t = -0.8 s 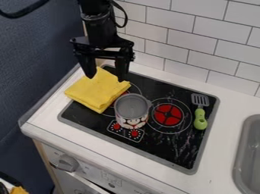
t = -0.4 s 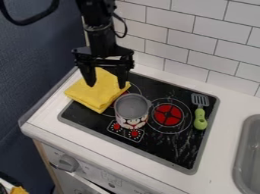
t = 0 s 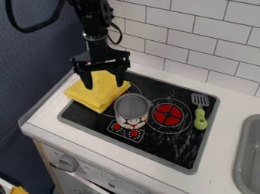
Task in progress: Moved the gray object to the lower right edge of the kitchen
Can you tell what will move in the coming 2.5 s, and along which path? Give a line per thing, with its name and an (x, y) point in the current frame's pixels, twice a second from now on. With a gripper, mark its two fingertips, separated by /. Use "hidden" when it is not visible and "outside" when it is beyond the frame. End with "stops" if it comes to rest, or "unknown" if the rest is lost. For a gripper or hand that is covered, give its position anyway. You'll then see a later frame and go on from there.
small gray pot with patterned sides: (132, 111) (132, 111) (140, 113) (156, 131) (169, 146) (178, 153)
black robot gripper: (90, 89)/(120, 86) (104, 102)/(128, 91) (119, 111)/(142, 98) (134, 128)/(158, 115) (147, 141)/(173, 127) (158, 146)/(185, 134)

